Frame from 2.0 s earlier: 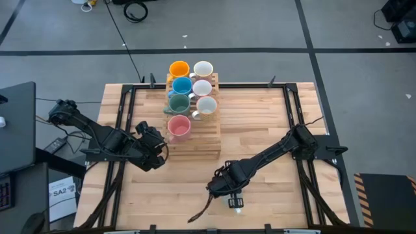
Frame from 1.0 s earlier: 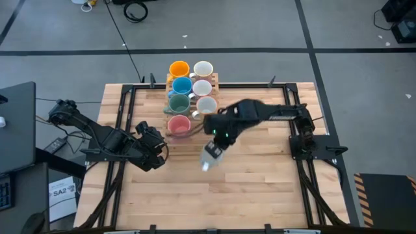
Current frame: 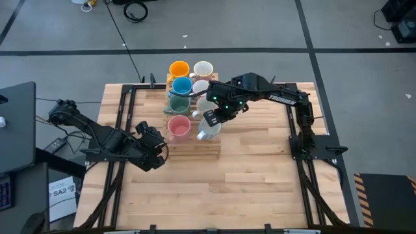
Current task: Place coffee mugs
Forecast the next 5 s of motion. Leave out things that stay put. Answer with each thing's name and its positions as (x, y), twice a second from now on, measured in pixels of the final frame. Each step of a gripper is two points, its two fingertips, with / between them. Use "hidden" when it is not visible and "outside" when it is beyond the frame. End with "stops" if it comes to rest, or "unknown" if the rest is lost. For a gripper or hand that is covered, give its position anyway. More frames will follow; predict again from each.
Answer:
robot's left gripper: (165, 139)/(167, 143) (165, 139)/(167, 143) (165, 139)/(167, 143) (165, 139)/(167, 143) (165, 139)/(167, 143) (165, 139)/(167, 143) (165, 139)/(167, 143) (164, 139)/(167, 143) (159, 144)/(160, 149) (161, 166)/(159, 171) (160, 152)/(158, 157)
robot's right gripper: (219, 122)/(219, 122) (218, 121)/(219, 121) (219, 122)/(219, 122) (215, 122)/(216, 122) (213, 122)/(214, 121) (213, 122)/(214, 122) (212, 123)/(215, 122) (213, 127)/(217, 126) (232, 113)/(235, 111) (250, 117)/(251, 113) (255, 128)/(255, 124)

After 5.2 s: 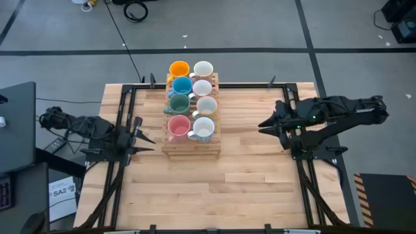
robot's left gripper: (157, 145)/(155, 150) (153, 143)/(151, 148) (155, 141)/(154, 146) (160, 138)/(159, 143) (160, 139)/(160, 144) (161, 138)/(160, 142) (162, 133)/(162, 137) stops
robot's right gripper: (258, 131)/(258, 127) (268, 130)/(267, 126) (274, 130)/(273, 126) (267, 137)/(266, 133) (263, 140)/(262, 136) (261, 134)/(261, 130) stops

